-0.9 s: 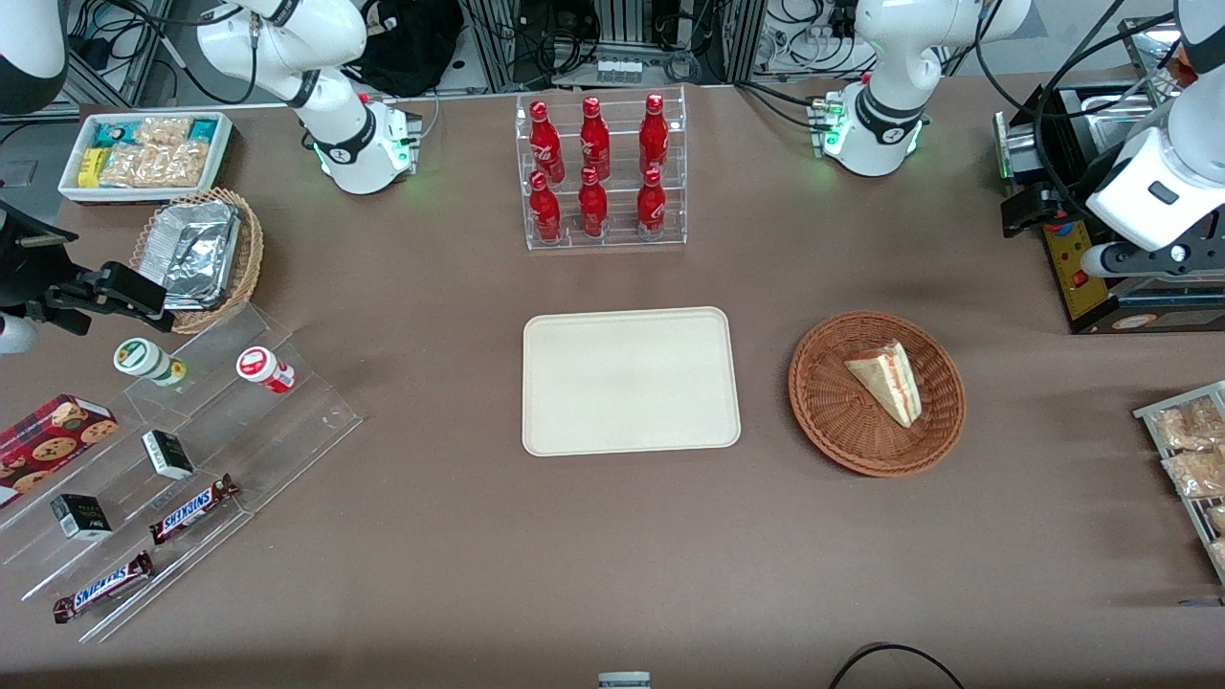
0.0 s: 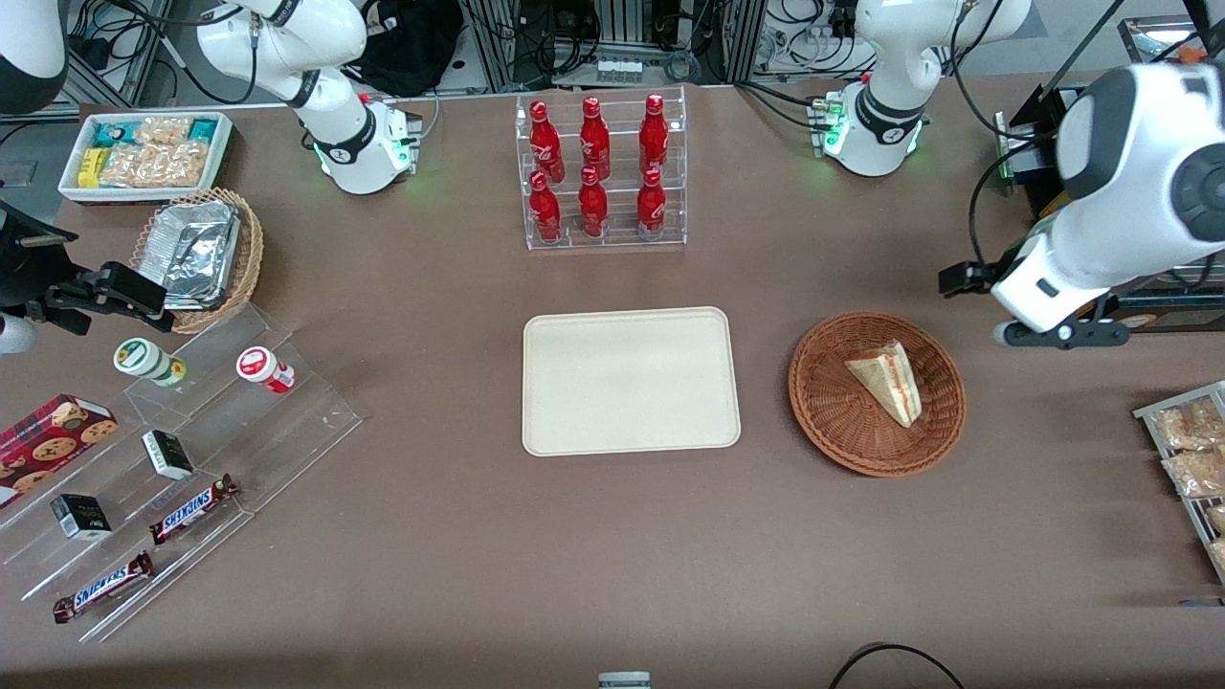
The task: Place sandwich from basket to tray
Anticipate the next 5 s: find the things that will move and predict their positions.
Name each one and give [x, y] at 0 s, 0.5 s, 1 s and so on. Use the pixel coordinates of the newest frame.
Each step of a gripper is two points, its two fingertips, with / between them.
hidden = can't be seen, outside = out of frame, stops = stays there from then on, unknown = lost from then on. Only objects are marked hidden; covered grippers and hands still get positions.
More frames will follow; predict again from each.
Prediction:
triangular sandwich: [888, 381] [888, 381] [888, 381] [888, 381] [888, 381] [888, 381] [856, 382] [817, 384] [768, 384] [707, 384] [647, 383]
right gripper: [1001, 331]/[1047, 331] [965, 341]/[1007, 345] [929, 350]/[967, 358] [899, 359]/[932, 371] [893, 365]/[923, 377] [887, 370]/[914, 384] [850, 378]/[876, 386] [806, 385]/[833, 388] [755, 388]/[782, 387] [695, 385]/[722, 384] [635, 383]/[662, 382]

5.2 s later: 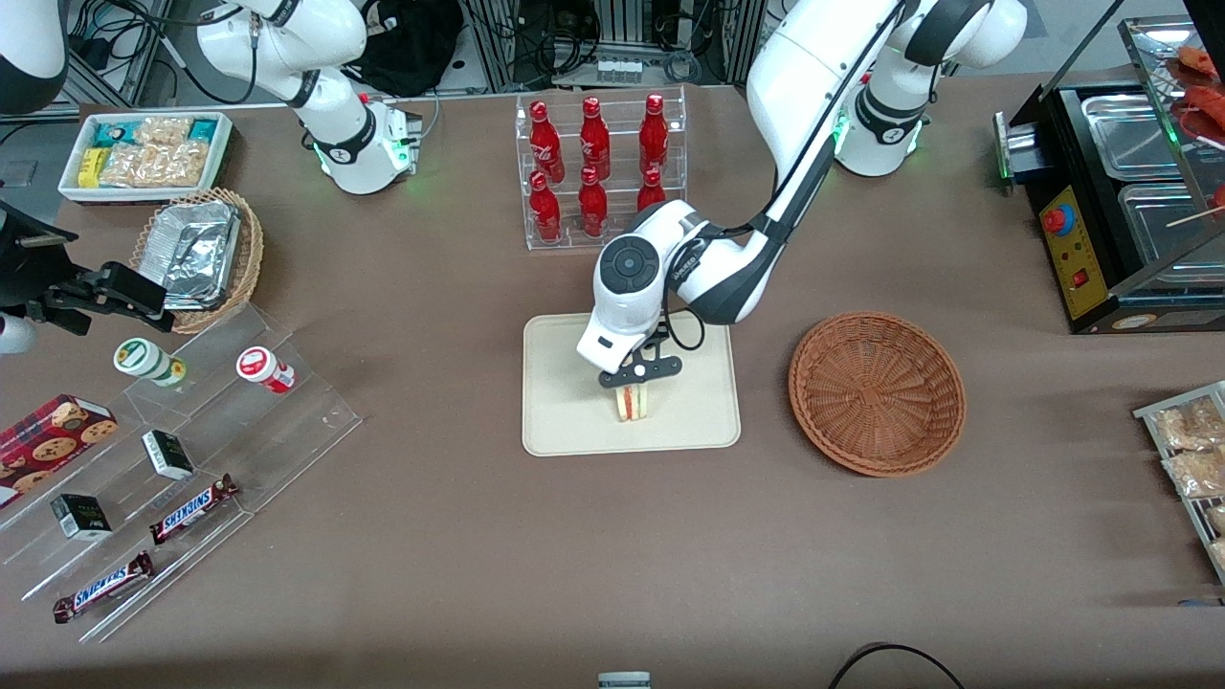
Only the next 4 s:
right gripper: [616, 383]/[643, 381] [627, 374]/[660, 370] [638, 365]/[677, 360] [695, 364]/[737, 359] [814, 385]/[858, 380] [905, 362]/[951, 358] [971, 330]/[1017, 327] [1037, 298]/[1083, 295] [1091, 272]/[1137, 270]

